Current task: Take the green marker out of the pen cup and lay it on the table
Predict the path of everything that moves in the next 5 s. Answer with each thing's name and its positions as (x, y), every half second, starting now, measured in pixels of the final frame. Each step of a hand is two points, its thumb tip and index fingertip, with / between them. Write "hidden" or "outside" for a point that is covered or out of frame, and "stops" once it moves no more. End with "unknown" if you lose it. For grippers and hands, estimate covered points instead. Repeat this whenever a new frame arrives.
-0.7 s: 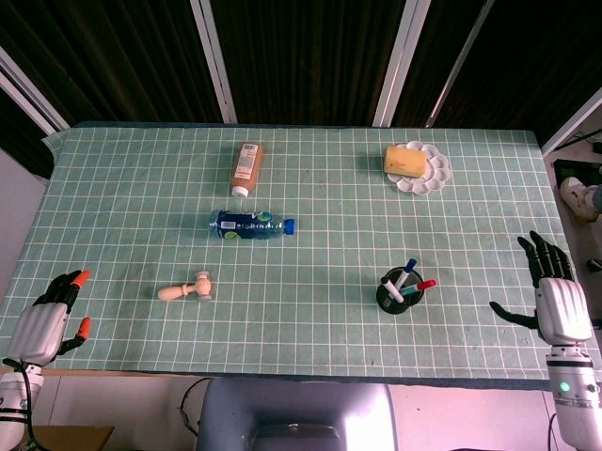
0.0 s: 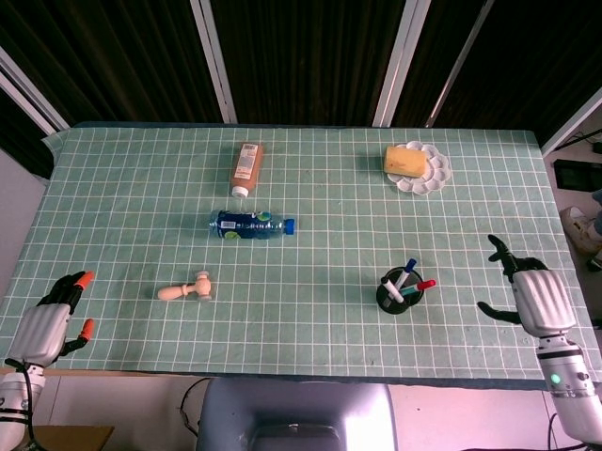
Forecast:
green marker with red cap: (416, 288) (416, 288) (416, 288) (416, 288) (416, 288) (416, 287) (416, 284) (415, 264) (396, 232) (368, 227) (349, 242)
right robot hand: (479, 304)/(489, 237) (457, 298)/(453, 250) (439, 294)/(430, 262) (429, 292)/(423, 271) (430, 289)/(426, 275) (431, 287)/(427, 276) (432, 282)/(429, 272) (435, 267)/(432, 257) (407, 236)/(405, 225) (372, 228)/(370, 218) (361, 243)/(349, 205)

